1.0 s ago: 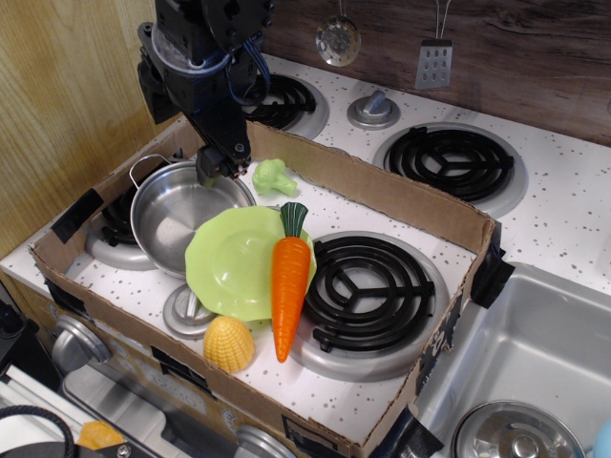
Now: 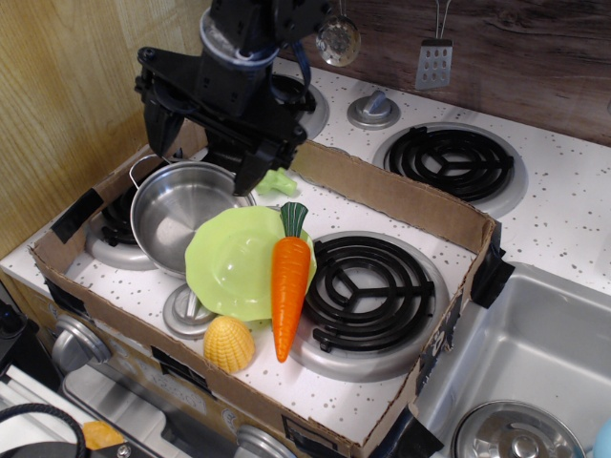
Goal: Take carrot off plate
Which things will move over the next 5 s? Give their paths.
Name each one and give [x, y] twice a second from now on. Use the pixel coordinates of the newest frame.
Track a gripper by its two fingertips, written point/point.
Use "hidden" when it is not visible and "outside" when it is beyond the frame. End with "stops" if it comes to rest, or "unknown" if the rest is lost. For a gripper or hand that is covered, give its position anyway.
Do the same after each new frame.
orange toy carrot: [290, 278] [290, 278] [290, 278] [290, 278] [283, 280] [277, 277] [284, 260] [310, 222] [363, 203] [368, 226] [373, 249]
light green plate: [250, 262] [250, 262] [250, 262] [250, 262] [249, 262] [244, 261] [238, 260] stops
black robot gripper: [159, 154]/[241, 194] [206, 202]/[296, 216] [241, 251]/[329, 257] [237, 269]/[320, 277] [238, 282]/[310, 289] [247, 287]/[306, 291] [257, 274]/[313, 274] [282, 239]/[339, 236] [334, 226]/[391, 224] [340, 248]/[406, 247] [346, 270]/[421, 270]

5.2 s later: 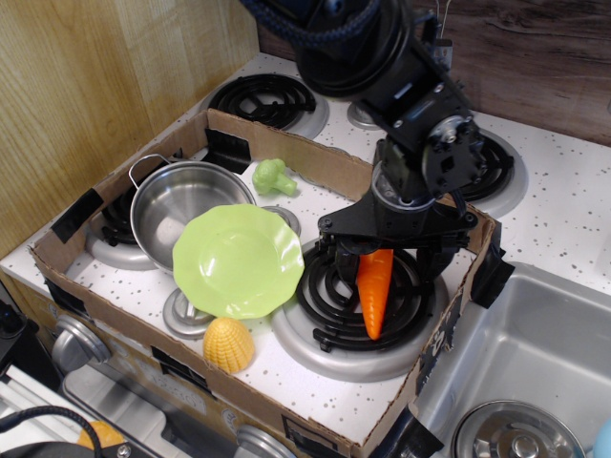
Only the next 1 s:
orange toy carrot: [375, 259] [362, 267] [363, 265]
black robot gripper: [348, 279]/[427, 279] [358, 248]/[439, 248] [368, 209]/[451, 216]

